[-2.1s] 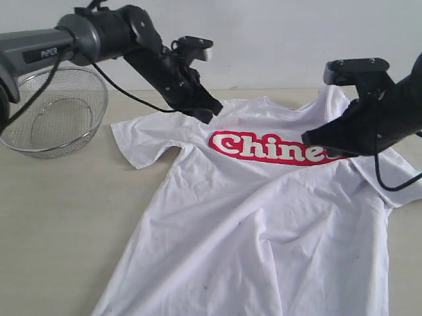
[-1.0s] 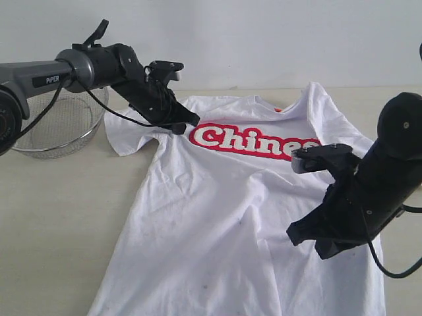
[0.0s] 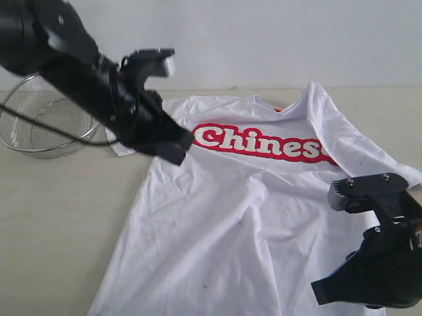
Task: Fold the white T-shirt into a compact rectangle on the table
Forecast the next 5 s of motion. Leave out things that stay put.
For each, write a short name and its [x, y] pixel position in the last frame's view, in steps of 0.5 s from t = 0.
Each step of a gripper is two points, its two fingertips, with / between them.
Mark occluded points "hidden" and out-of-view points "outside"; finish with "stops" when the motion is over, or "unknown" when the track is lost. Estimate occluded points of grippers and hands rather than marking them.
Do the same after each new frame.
white T-shirt with red lettering: [257, 205] [257, 205] [258, 205] [259, 206] [261, 206] [264, 207] stops
robot's left gripper: [182, 159]/[184, 160] [158, 285]/[161, 286] [141, 302]/[144, 304] [138, 304]/[140, 306] [138, 303]/[141, 305] [138, 304]/[140, 305] [141, 288]/[143, 290] [177, 158]/[180, 159] [182, 156]/[184, 157] [174, 174]/[175, 174] [168, 178]/[170, 178]
robot's right gripper: [338, 285]/[338, 285] outside outside outside outside outside [384, 278]/[384, 278] [373, 133]/[373, 133] [307, 133]/[333, 125] [310, 138]/[335, 128] [315, 136]/[331, 128]

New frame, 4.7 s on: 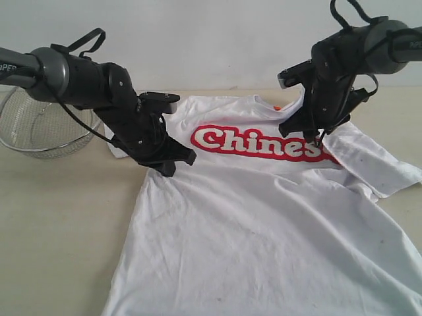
robot's right gripper: [307, 140]/[325, 132] [316, 139]/[332, 131] [332, 139]/[332, 138] [346, 96]/[346, 96] [364, 83]/[365, 82] [309, 104]/[310, 104] [324, 112]/[324, 112] [357, 82]/[357, 82] [388, 47]/[388, 47] [371, 121]/[371, 121] [327, 157]/[357, 152]

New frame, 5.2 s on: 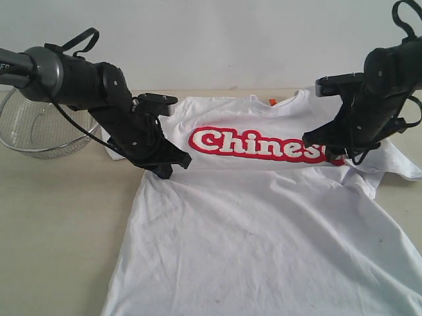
robot's left gripper: [169, 177]/[170, 178] [169, 177]/[170, 178] [169, 177]/[170, 178] [171, 178]/[172, 178] [171, 178]/[173, 178] [174, 163]/[176, 163] [224, 124]/[226, 125] [269, 139]/[271, 139] [258, 160]/[259, 160] [253, 157]/[255, 158] [251, 156]/[253, 157]
robot's right gripper: [327, 158]/[346, 155] [345, 164]/[362, 159] [356, 135]/[356, 135] [298, 110]/[299, 110] [285, 120]/[314, 113] [343, 95]/[343, 95] [376, 234]/[376, 234] [388, 257]/[388, 257] [390, 271]/[390, 271] [400, 279]/[400, 279] [404, 297]/[404, 297]

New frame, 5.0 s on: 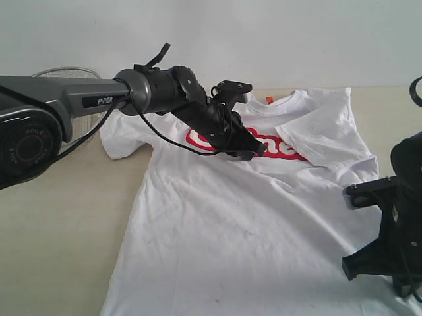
robot's left gripper: [251, 156]/[253, 157] [249, 155]/[251, 156] [248, 155]/[250, 156] [228, 143]/[230, 143] [179, 240]/[181, 241] [167, 257]/[169, 258] [167, 258]/[169, 259] [148, 191]/[150, 191] [125, 152]/[127, 152] [122, 150]/[124, 149] [99, 167]/[101, 166]
robot's right gripper: [404, 297]/[404, 297] outside [386, 183]/[386, 183] [368, 109]/[368, 109] [337, 102]/[337, 102] [338, 123]/[338, 123] [337, 115]/[337, 115] [329, 42]/[330, 42] [248, 134]/[248, 134] [239, 204]/[239, 204] [243, 201]/[244, 201]

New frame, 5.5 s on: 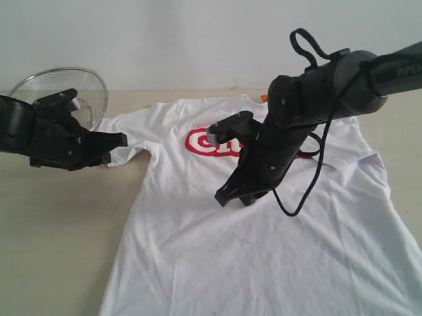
wire mesh basket: [53, 113] [46, 113] [42, 113] stops
robot's left gripper: [102, 161]/[112, 158] [98, 161]/[130, 152] [131, 139]/[134, 139] [177, 117]/[179, 118] [189, 157]/[190, 159] [187, 131]/[211, 149] [156, 107]/[158, 108] [153, 160]/[155, 161] [153, 163]/[155, 163] [147, 171]/[149, 171] [146, 170]/[149, 171]
robot's right gripper: [243, 201]/[243, 201] [243, 201]/[243, 201] [243, 202]/[243, 202] [243, 203]/[243, 203] [243, 164]/[243, 164] [241, 123]/[241, 123] [227, 130]/[227, 130] [182, 137]/[201, 127] [196, 138]/[200, 136] [204, 140]/[204, 140] [219, 152]/[219, 152]

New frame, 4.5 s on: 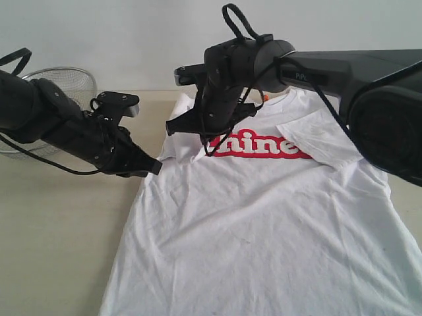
robot's left gripper: [147, 171]/[149, 171] [146, 170]/[149, 171] [145, 168]/[147, 168] [144, 167]/[147, 168] [108, 208]/[111, 208] [81, 280]/[84, 280] [99, 280]/[101, 280] [109, 274]/[111, 274] stops
robot's right gripper: [204, 140]/[204, 140] [219, 152]/[219, 152] [217, 150]/[235, 146] [275, 94]/[278, 92] [417, 203]/[417, 203] outside outside outside outside outside outside

